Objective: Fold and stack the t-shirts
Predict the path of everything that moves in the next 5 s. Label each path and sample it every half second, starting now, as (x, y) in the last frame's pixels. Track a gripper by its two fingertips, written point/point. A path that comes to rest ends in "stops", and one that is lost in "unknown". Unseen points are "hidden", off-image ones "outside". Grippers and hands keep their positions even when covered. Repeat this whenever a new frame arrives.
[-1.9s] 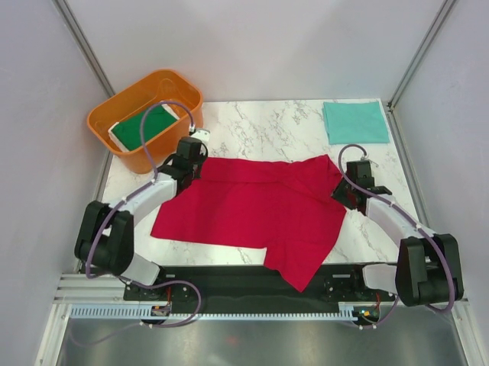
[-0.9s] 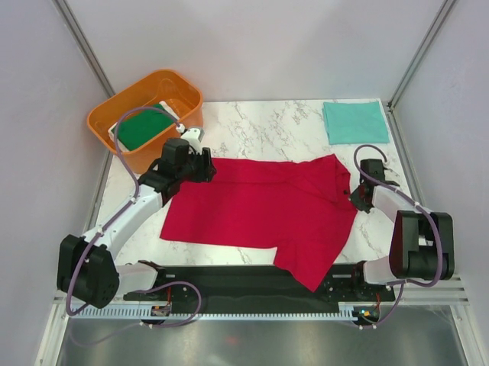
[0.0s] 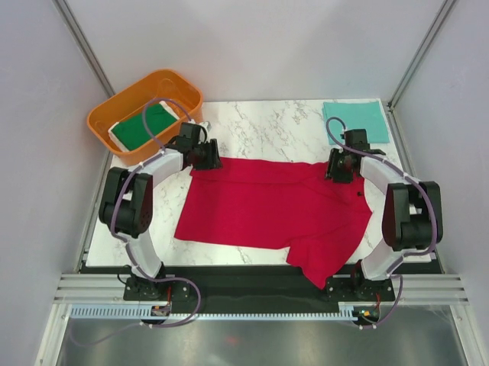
robot's left gripper: (212, 168)/(223, 167) (204, 167)/(215, 165) (199, 154)/(207, 154) (198, 154)/(203, 154) (198, 154)/(198, 154) (198, 153)/(198, 153) (198, 153)/(198, 153) (197, 152)/(197, 152) (196, 152)/(196, 152) (193, 148)/(201, 148) (204, 148)/(211, 148)
robot's right gripper: (325, 178)/(333, 180) (309, 177)/(319, 177) (311, 175)/(320, 174) (313, 173)/(321, 172) (316, 172)/(322, 172) (347, 161)/(355, 164) (347, 169)/(355, 171) (353, 170)/(353, 170) (359, 179)/(359, 179) (348, 172)/(356, 175) (318, 178)/(328, 178)

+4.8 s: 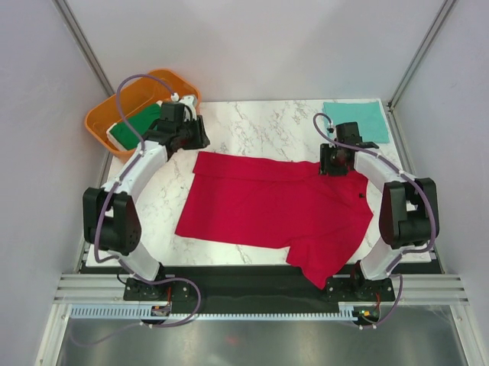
robot's left gripper: (201, 143)/(209, 142) (206, 152)/(213, 151) (206, 152)/(214, 151) (210, 155)/(218, 154) (213, 157)/(221, 157) (227, 164)/(234, 164) (218, 174)/(226, 172) (211, 173)/(218, 170) (234, 163)/(241, 162) (289, 181)/(295, 180) (301, 188)/(309, 187)
robot's right gripper: (319, 174)/(329, 174) (315, 181)/(324, 180) (315, 183)/(325, 182) (314, 185)/(324, 184) (304, 193)/(315, 191) (336, 177)/(347, 179) (351, 170)/(359, 174) (349, 159)/(354, 161) (357, 164)/(365, 168) (358, 183)/(362, 187) (353, 189)/(357, 193)

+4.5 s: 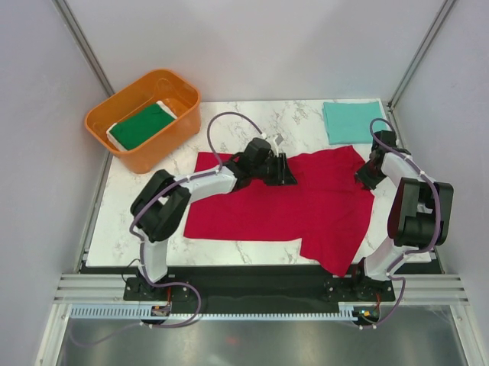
robot's left gripper: (291, 183)/(297, 182) (302, 187)/(309, 187) (304, 185)/(310, 184) (305, 184)/(310, 183) (308, 184)/(309, 184) (311, 184)/(311, 184) (311, 180)/(311, 180) (309, 194)/(309, 194) (290, 183)/(297, 183) (245, 160)/(251, 158) (239, 162)/(245, 160)
robot's right gripper: (358, 183)/(362, 187) (353, 189)/(357, 193) (355, 189)/(355, 189) (355, 185)/(355, 185) (354, 185)/(354, 185) (353, 185)/(353, 185) (360, 188)/(360, 188) (361, 205)/(361, 205) (360, 170)/(367, 174) (355, 155)/(360, 158) (358, 156)/(358, 156)

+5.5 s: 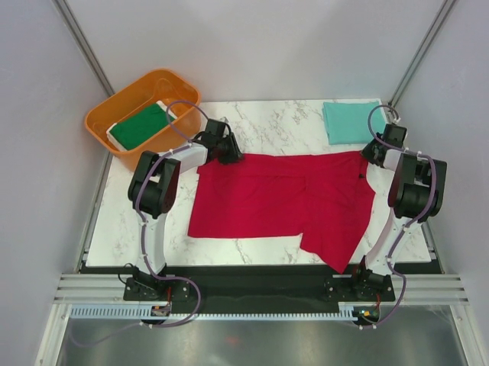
robot's left gripper: (237, 161)/(243, 159) (234, 156)/(240, 154) (228, 157)/(234, 155) (219, 182)/(223, 181) (209, 180)/(210, 180) (207, 178)/(208, 178) stops
robot's right gripper: (363, 154)/(363, 154) (362, 148)/(363, 149) (368, 158)/(371, 161) (357, 185)/(360, 188) (349, 186)/(353, 188) (352, 188)/(352, 188) (353, 187)/(353, 187) (354, 186)/(354, 186) (356, 185)/(356, 185) (352, 191)/(355, 193) (354, 193)/(354, 193)

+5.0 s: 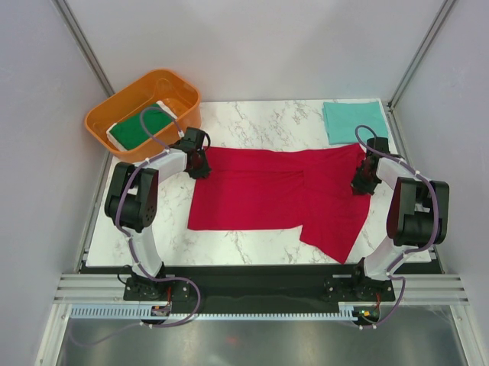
robot's left gripper: (205, 177)/(206, 176) (205, 176)/(206, 176) (205, 176)/(207, 175) (200, 171)/(205, 170) (194, 214)/(198, 209) (182, 235)/(187, 227) (182, 231)/(187, 223) (190, 227)/(190, 226) (192, 223)/(192, 223) (192, 223)/(192, 223) (193, 218)/(193, 218)
robot's right gripper: (355, 193)/(355, 193) (358, 193)/(358, 193) (350, 189)/(353, 191) (333, 196)/(339, 199) (337, 203)/(343, 206) (335, 203)/(341, 206) (333, 211)/(339, 216) (335, 233)/(342, 240) (347, 237)/(353, 245) (348, 242)/(354, 250) (343, 244)/(347, 250)

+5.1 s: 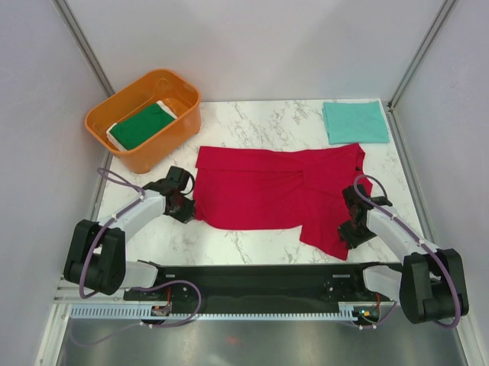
red t-shirt: (288, 193) (287, 190) (288, 191) (288, 191) (288, 191) (287, 188) (287, 184) (287, 180) (286, 177) stops
robot's left gripper: (193, 217)/(193, 217) (193, 213)/(193, 213) (193, 212)/(193, 212) (193, 213)/(193, 213) (193, 212)/(193, 212) (191, 202)/(191, 202) (189, 207)/(189, 207) (194, 189)/(194, 189) (194, 180)/(194, 180) (193, 177)/(193, 177) (194, 174)/(194, 174)
robot's right gripper: (342, 241)/(345, 247) (344, 216)/(348, 222) (349, 216)/(354, 222) (351, 234)/(355, 240) (354, 238)/(354, 238) (364, 225)/(364, 225) (376, 209)/(376, 209) (360, 184)/(360, 184) (357, 170)/(357, 170) (354, 162)/(354, 162) (353, 156)/(353, 156)

